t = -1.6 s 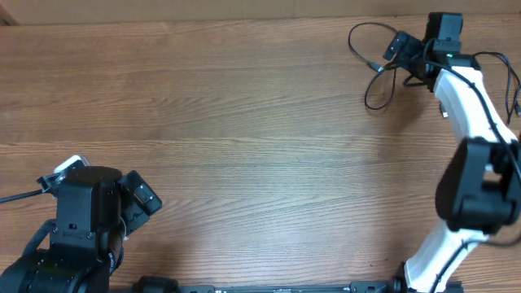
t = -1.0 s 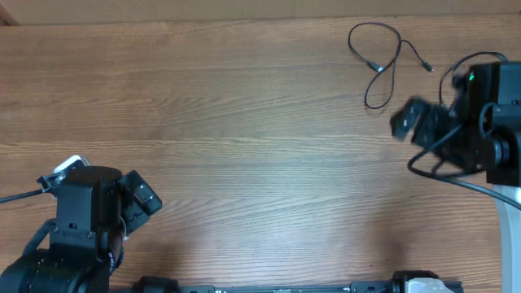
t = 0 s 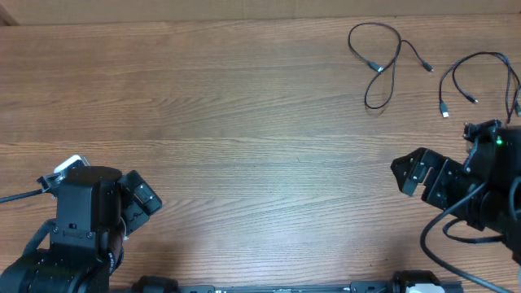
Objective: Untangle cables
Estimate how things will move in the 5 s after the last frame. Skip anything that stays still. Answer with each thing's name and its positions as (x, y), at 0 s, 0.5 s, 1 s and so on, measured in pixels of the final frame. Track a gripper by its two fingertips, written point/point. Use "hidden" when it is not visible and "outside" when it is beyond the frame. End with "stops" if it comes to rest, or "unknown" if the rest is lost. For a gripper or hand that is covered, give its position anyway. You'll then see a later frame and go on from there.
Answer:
robot's right gripper: (397, 168)/(444, 189) (397, 167)/(444, 188) (397, 167)/(444, 188) (396, 166)/(443, 187) (405, 185)/(453, 203) (394, 223)/(439, 241) (399, 227)/(443, 240) (405, 195)/(448, 201) (404, 186)/(446, 193) (394, 178)/(433, 185) (392, 177)/(430, 183)

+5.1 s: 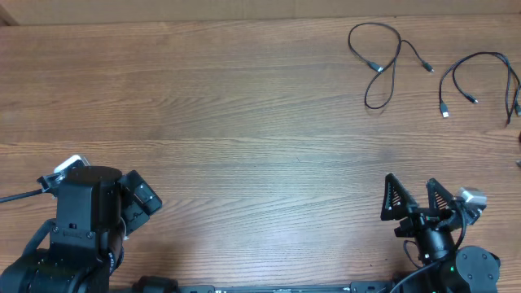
robot's right gripper: (392, 177)/(431, 181) (398, 171)/(438, 174) (402, 168)/(442, 171) (406, 157)/(446, 156) (393, 156)/(431, 157) (386, 159)/(422, 161) (382, 162)/(419, 165) (380, 163)/(421, 164) (381, 163)/(421, 164) (380, 164)/(425, 163) (380, 164)/(425, 163)

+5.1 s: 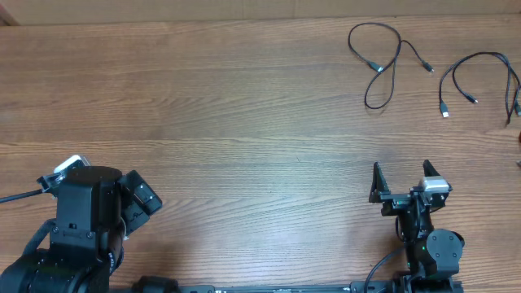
robot's left gripper: (97, 216)/(142, 183) (97, 216)/(142, 183) (97, 216)/(142, 182) (106, 203)/(150, 170) (115, 203)/(158, 172) (105, 219)/(147, 188) outside/(107, 276) outside outside outside/(82, 280) (77, 234)/(93, 205)

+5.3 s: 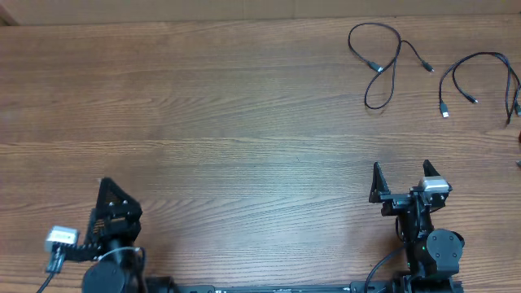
robot's left gripper: (98, 207)/(108, 179) (118, 193)/(122, 168) (116, 190)/(125, 166) (112, 193)/(134, 168) (112, 193)/(135, 168) (112, 189)/(134, 165) (111, 189)/(135, 165) (111, 189)/(135, 165) (106, 186)/(146, 167) (111, 180)/(156, 168) (118, 177)/(164, 169)

